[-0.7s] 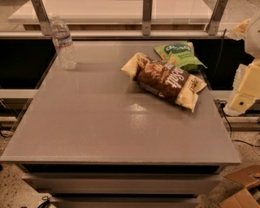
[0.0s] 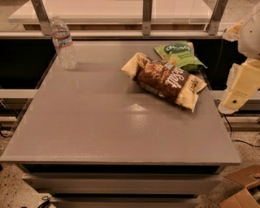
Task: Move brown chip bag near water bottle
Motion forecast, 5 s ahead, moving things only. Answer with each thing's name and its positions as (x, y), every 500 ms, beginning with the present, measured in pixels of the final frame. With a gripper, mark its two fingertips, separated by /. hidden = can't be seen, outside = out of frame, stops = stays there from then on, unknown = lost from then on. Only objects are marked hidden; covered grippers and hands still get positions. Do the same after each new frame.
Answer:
brown chip bag: (164, 80) (164, 80) (164, 80) (164, 80) (164, 80) (163, 80) (161, 77) (156, 71) (147, 64) (145, 63) (140, 61)
robot gripper with yellow fingers: (225, 111)/(224, 37) (212, 109)/(210, 40) (198, 106)/(197, 44) (184, 103)/(185, 48) (176, 99)/(178, 55) (170, 95)/(172, 64) (167, 88)/(169, 70) (165, 80)/(166, 70) (160, 71)/(161, 62) (158, 70)/(159, 61) (152, 67)/(153, 58)

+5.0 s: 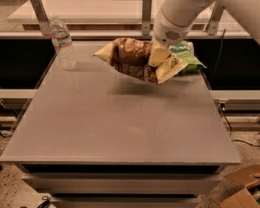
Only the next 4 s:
brown chip bag: (140, 61) (128, 57) (116, 53) (107, 51) (105, 50) (103, 51) (103, 55) (103, 58) (103, 58)
robot gripper with yellow fingers: (152, 67)/(153, 58) (139, 62)/(140, 54) (126, 58)/(127, 50) (116, 55)/(117, 48) (114, 54)/(115, 48) (112, 55)/(113, 48) (111, 61)/(112, 44) (111, 67)/(112, 41) (111, 67)/(113, 41)

